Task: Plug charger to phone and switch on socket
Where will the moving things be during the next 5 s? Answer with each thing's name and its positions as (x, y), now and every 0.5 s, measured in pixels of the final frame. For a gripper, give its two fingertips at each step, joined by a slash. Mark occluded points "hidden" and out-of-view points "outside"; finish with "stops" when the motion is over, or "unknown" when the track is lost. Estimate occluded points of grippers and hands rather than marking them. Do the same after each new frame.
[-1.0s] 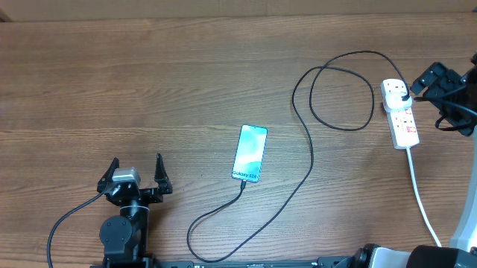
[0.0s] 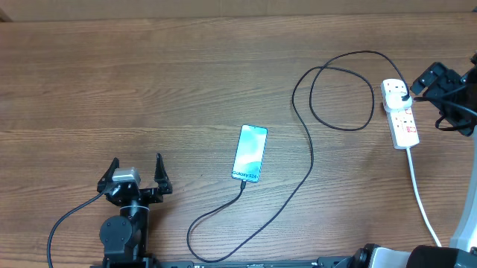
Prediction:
robot's right gripper: (418, 84)/(452, 112) (418, 84)/(453, 112) (423, 74)/(457, 102) (377, 75)/(411, 93) (352, 87)/(386, 94) (356, 122)/(391, 124) (356, 137)/(391, 140) (350, 147)/(388, 150) stops

